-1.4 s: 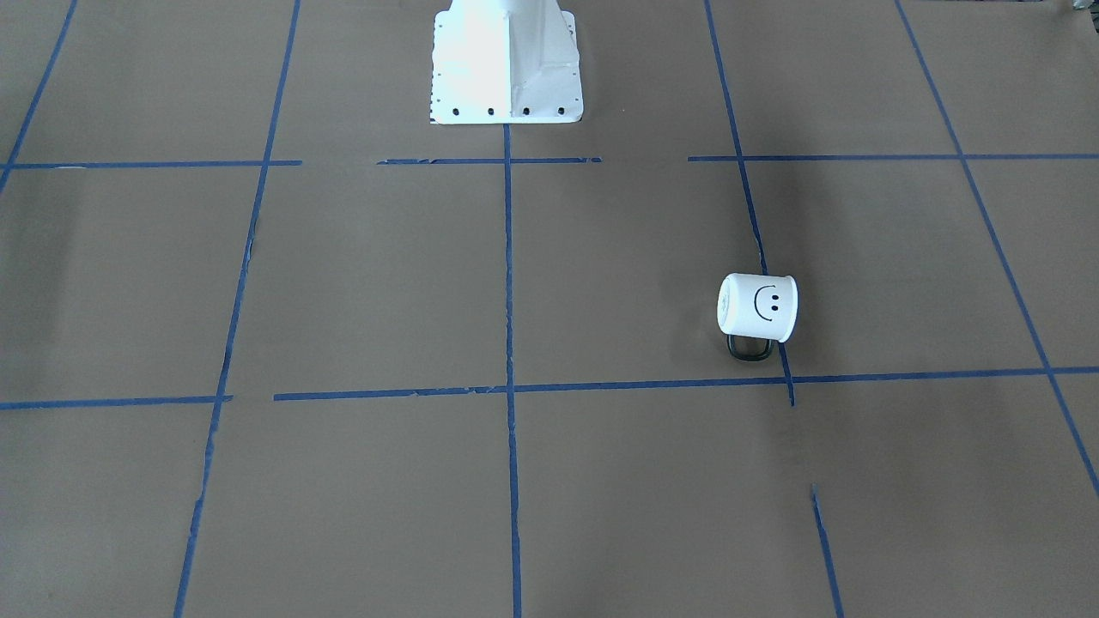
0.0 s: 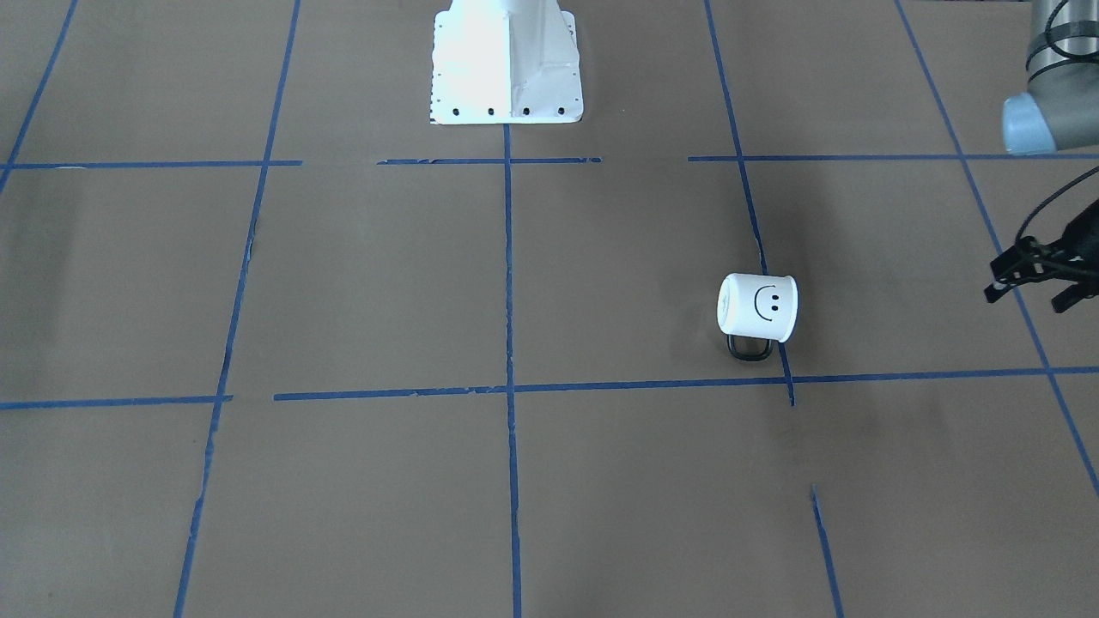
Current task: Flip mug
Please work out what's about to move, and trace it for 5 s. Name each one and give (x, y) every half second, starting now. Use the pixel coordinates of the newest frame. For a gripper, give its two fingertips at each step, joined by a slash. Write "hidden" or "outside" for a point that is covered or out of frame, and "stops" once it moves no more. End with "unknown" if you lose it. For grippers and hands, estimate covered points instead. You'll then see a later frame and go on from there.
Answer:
white smiley mug: (757, 309) (757, 309) (757, 309) (757, 309) (756, 307) (754, 306) (740, 301) (709, 291) (659, 281) (608, 271) (557, 261)
robot's left gripper: (1060, 308)/(997, 298) (953, 320)/(901, 302) (857, 325)/(815, 307) (804, 295)/(770, 269) (795, 312)/(761, 287) (770, 300)/(748, 284) (741, 277)/(731, 269) (711, 261)/(709, 259) (669, 261)/(667, 260) (592, 254)/(588, 255) (525, 240)/(521, 242)

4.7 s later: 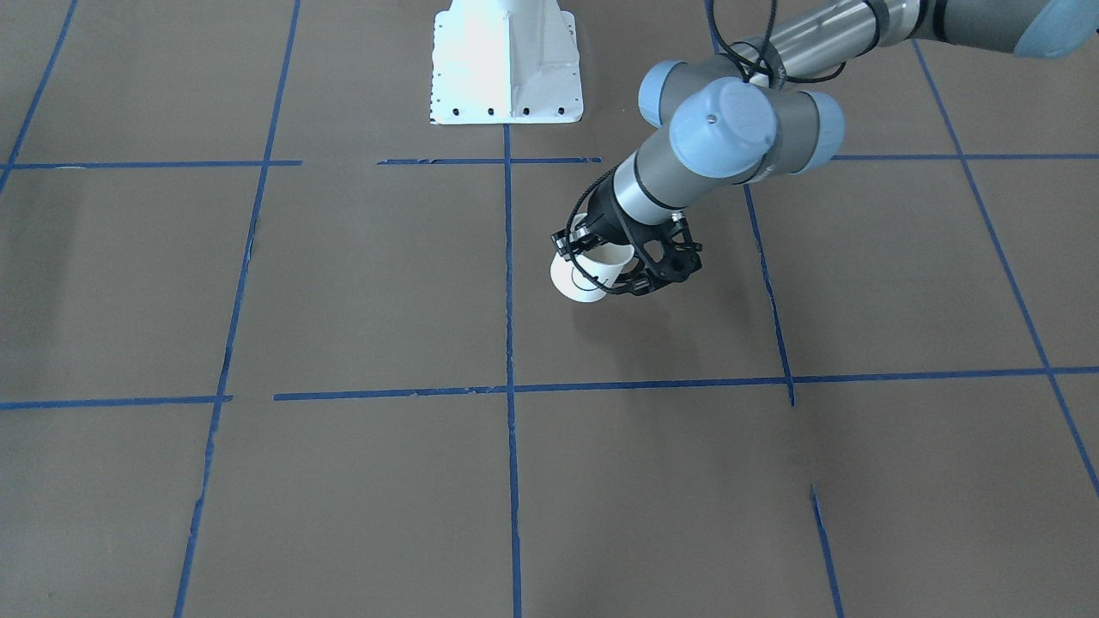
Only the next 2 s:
white smiley mug: (589, 268) (538, 257) (516, 253) stops
robot's left gripper: (569, 252)/(565, 253) (505, 240)/(501, 242) (498, 245)/(487, 250) (529, 234)/(477, 254) (667, 254)/(603, 259)

